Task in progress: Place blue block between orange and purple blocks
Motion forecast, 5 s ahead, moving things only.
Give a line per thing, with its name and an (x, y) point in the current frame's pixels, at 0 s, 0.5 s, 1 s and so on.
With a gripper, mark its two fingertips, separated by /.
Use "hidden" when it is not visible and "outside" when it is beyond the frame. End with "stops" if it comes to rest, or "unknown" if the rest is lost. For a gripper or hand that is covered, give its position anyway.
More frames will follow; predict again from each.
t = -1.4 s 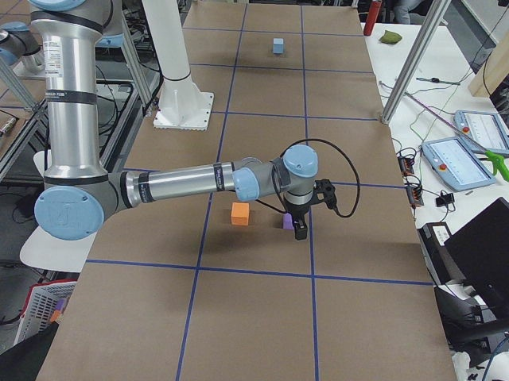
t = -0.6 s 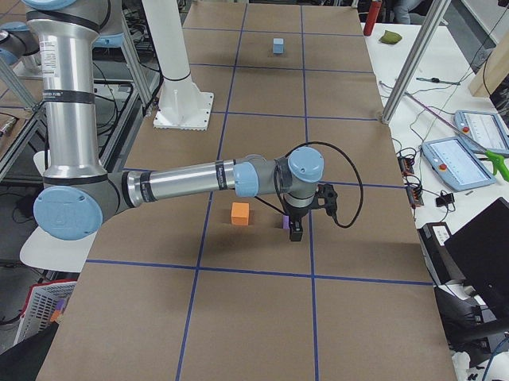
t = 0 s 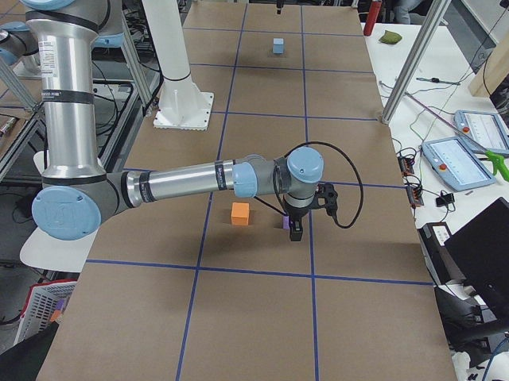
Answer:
light blue block: (278, 46) (278, 46) (278, 46) (278, 46) (278, 46) (278, 47) (277, 60) (277, 78) (276, 113) (276, 128) (276, 132)
robot's left gripper: (280, 4)/(278, 10) (280, 24)/(277, 30) (279, 35)/(277, 42) (281, 39)/(279, 46) (279, 41)/(277, 48) (277, 44)/(277, 49) (280, 48)/(281, 54) (276, 82)/(277, 88) (278, 115)/(278, 122) (275, 127)/(275, 135) (278, 120)/(278, 133)
robot's right gripper: (291, 211)/(293, 237) (289, 212)/(291, 238) (287, 212)/(290, 238) (287, 212)/(290, 237) (286, 212)/(289, 237) (285, 211)/(288, 236) (285, 208)/(288, 233) (284, 207)/(288, 232) (282, 201)/(286, 226) (281, 194)/(285, 218) (283, 181)/(287, 204)

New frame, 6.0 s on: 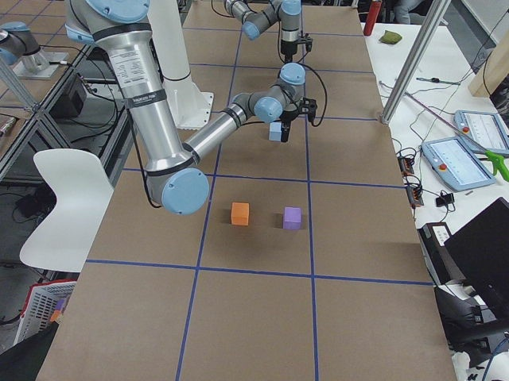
light blue block: (276, 132) (276, 132) (276, 132) (276, 129) (277, 126) (276, 145) (276, 181) (273, 200) (273, 210) (273, 215) (272, 217)
robot's right gripper: (278, 118)/(276, 134) (276, 119)/(274, 133) (278, 123)/(277, 138) (278, 127)/(277, 141) (277, 124)/(276, 134) (281, 136)/(279, 147) (279, 175)/(278, 187) (276, 195)/(274, 208) (276, 205)/(274, 217) (275, 212)/(274, 224) (275, 212)/(273, 224)

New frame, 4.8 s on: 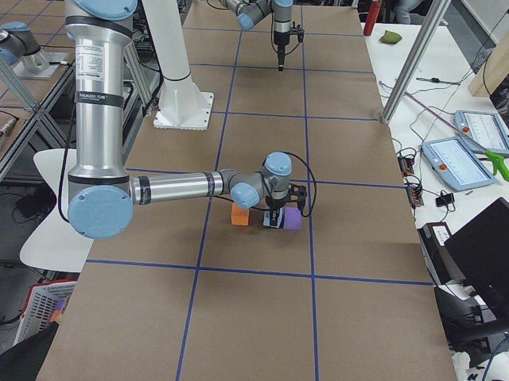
robot's left gripper: (280, 62)/(280, 70) (280, 62)/(280, 70) (280, 62)/(280, 70) (280, 62)/(280, 70) (281, 60)/(281, 68) (283, 44)/(281, 53) (289, 12)/(284, 20) outside/(284, 1) outside outside outside
robot's right gripper: (275, 212)/(274, 225) (272, 211)/(271, 224) (270, 210)/(269, 226) (268, 201)/(268, 221) (268, 193)/(265, 215) (273, 204)/(272, 229) (282, 220)/(282, 247) (287, 230)/(288, 258) (286, 233)/(287, 261) (296, 225)/(300, 252) (295, 200)/(299, 226)

